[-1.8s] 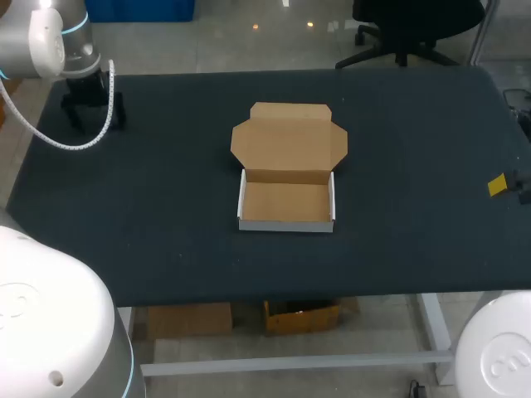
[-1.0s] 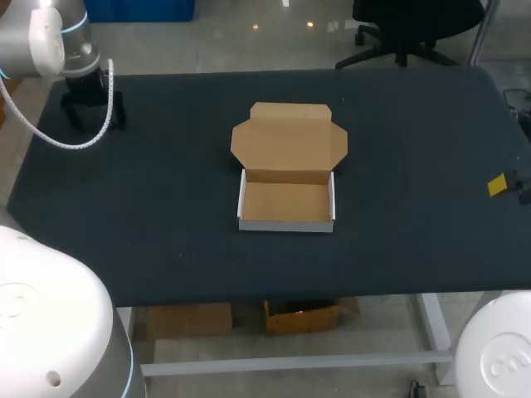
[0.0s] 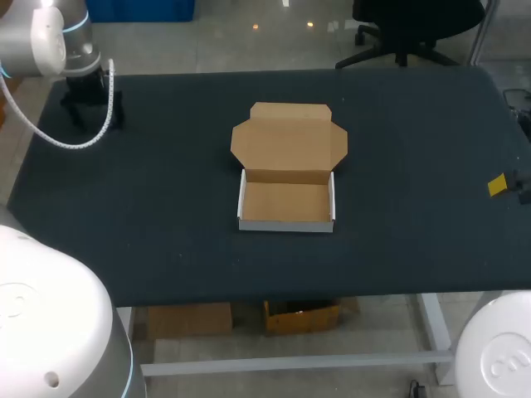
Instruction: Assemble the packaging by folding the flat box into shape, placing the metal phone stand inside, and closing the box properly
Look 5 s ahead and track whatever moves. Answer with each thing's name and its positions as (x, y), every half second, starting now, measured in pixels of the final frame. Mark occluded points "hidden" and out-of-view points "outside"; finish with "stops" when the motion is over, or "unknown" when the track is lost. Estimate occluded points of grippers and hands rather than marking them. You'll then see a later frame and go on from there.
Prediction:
robot's right gripper: (514, 192) (514, 192) (514, 192) (514, 192) (514, 192) (514, 192) (514, 192) (519, 185) (527, 193) outside outside

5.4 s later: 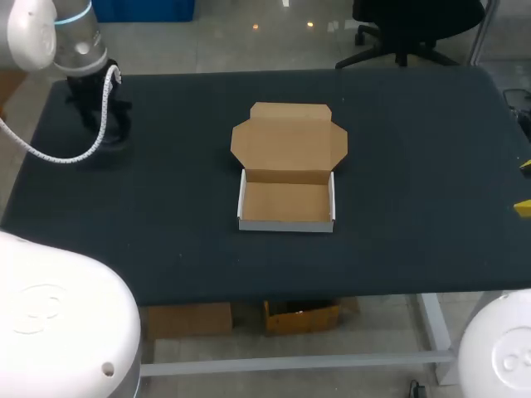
dark metal phone stand: (111, 132) (119, 135) (125, 138) (131, 140) (137, 142) (145, 144) (158, 148) (172, 153) (173, 154) (180, 156) (202, 161)
robot's left gripper: (110, 130) (118, 132) (124, 133) (131, 135) (135, 137) (144, 138) (159, 143) (174, 147) (173, 148) (178, 148) (207, 153)
robot's right gripper: (528, 186) (518, 185) (525, 182) (525, 187) (504, 181) (500, 177) stops

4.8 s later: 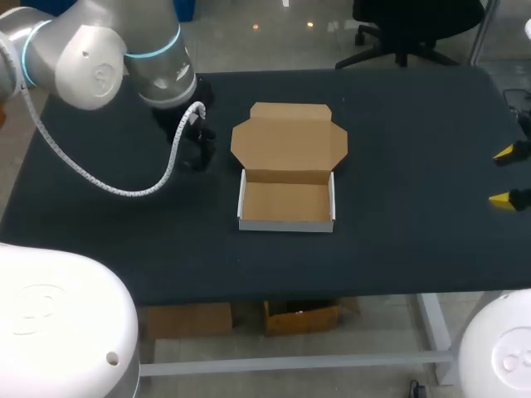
dark metal phone stand: (192, 158) (218, 166) (243, 174) (261, 181) (278, 190) (286, 196) (286, 199) stops
robot's left gripper: (195, 150) (223, 158) (243, 164) (260, 171) (281, 182) (290, 189) stops

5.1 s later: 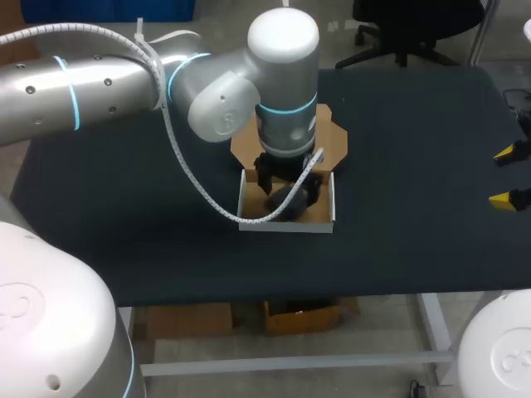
dark metal phone stand: (288, 201) (288, 201) (288, 201) (288, 201) (288, 202) (288, 202) (289, 202) (289, 209) (290, 217) (290, 224) (290, 227)
cardboard mailer box: (288, 167) (288, 167) (288, 167) (288, 167) (288, 167) (288, 167) (288, 167) (287, 175) (286, 182) (285, 190) (285, 193)
robot's left gripper: (288, 193) (286, 198) (286, 196) (286, 198) (287, 203) (290, 211) (292, 217) (292, 224) (295, 234) (295, 242) (297, 247)

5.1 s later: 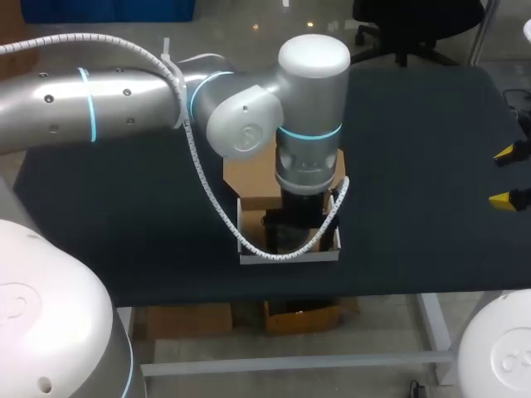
robot's left gripper: (297, 248) (296, 250) (296, 241) (296, 229) (279, 215) (257, 200) (239, 185) (223, 176) (210, 170) (209, 169) (205, 163)

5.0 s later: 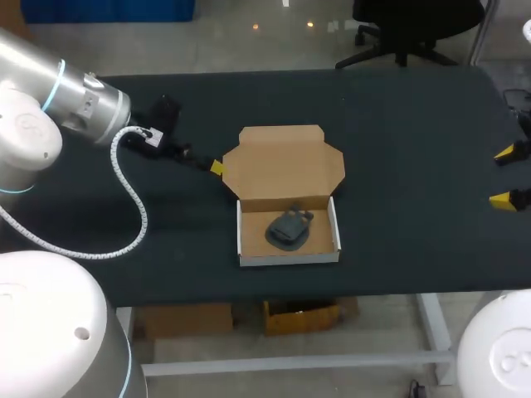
robot's left gripper: (205, 163) (204, 163) (206, 162) (209, 162) (217, 162) (225, 164) (233, 168) (236, 169) (240, 168) stops
robot's right gripper: (501, 177) (501, 177) (497, 171) (487, 152) (475, 135) (465, 123) (454, 114) (449, 110) (445, 106) (441, 103) (439, 102)

